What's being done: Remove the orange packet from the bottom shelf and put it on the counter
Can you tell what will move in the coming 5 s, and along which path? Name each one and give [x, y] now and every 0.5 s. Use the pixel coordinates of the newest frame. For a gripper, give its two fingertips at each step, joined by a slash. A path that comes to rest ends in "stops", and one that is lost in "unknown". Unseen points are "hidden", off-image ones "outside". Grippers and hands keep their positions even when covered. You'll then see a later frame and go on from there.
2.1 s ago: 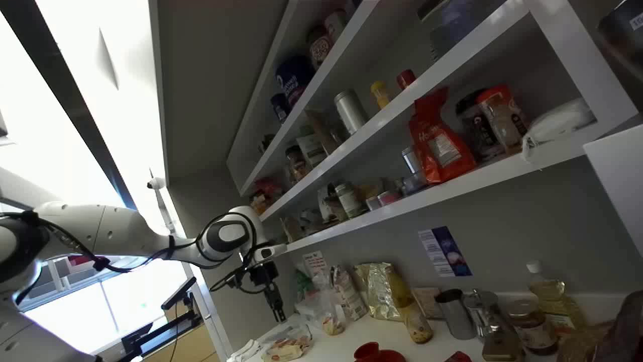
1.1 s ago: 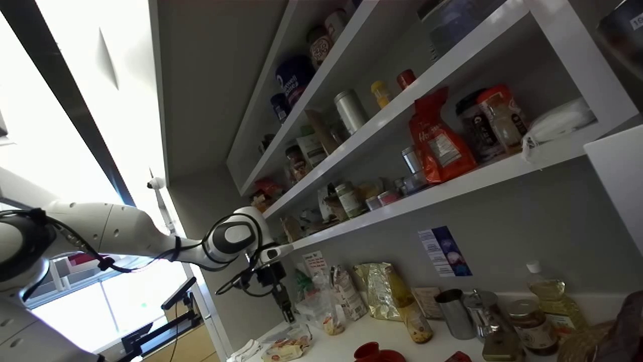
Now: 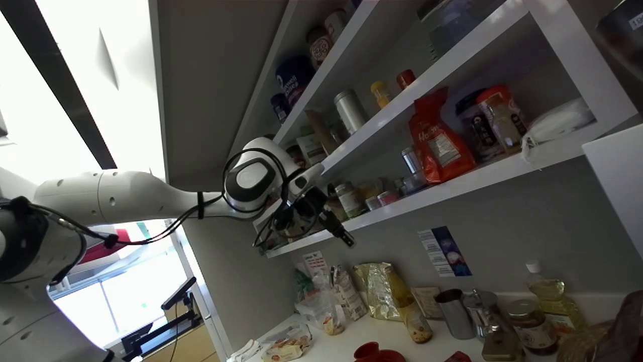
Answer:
orange packet: [438, 141] [438, 141] [438, 141] [438, 141] [438, 141] [438, 141] [438, 141] [438, 141] [435, 143] [416, 151] [381, 168]
gripper: [356, 245]/[354, 241] [388, 200]/[381, 205] [415, 163]/[406, 174] [428, 155]/[414, 165] [425, 151]/[409, 161] [429, 143]/[412, 155] [437, 144]/[419, 156] [442, 149]/[433, 156] [439, 154]/[439, 154] [422, 162]/[421, 162] [384, 182]/[383, 182]

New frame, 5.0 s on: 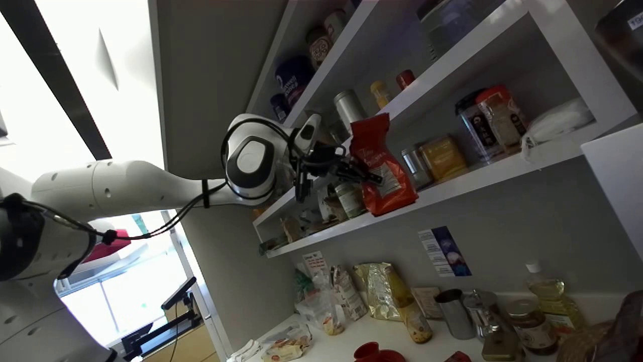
orange packet: [381, 168] [340, 206] [305, 244] [290, 278] [288, 298] [293, 309] [306, 322] [316, 328] [325, 332] [327, 337] [325, 339]
gripper: [384, 182]/[383, 182] [343, 217]/[343, 217] [307, 254]/[307, 254] [286, 288]/[286, 288] [288, 304]/[287, 304] [293, 316]/[293, 316] [306, 326]/[305, 326] [321, 343]/[320, 343] [328, 337]/[328, 337] [326, 344]/[325, 345] [322, 356]/[310, 360]

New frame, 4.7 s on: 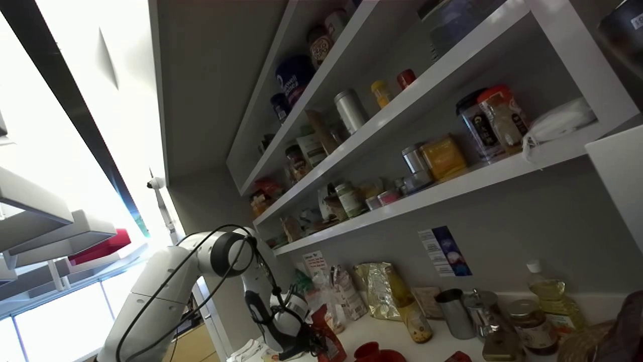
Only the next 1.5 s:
gripper: [327, 351]/[321, 354] [313, 355]/[296, 361] [300, 335]/[281, 340] [313, 297]/[297, 301]

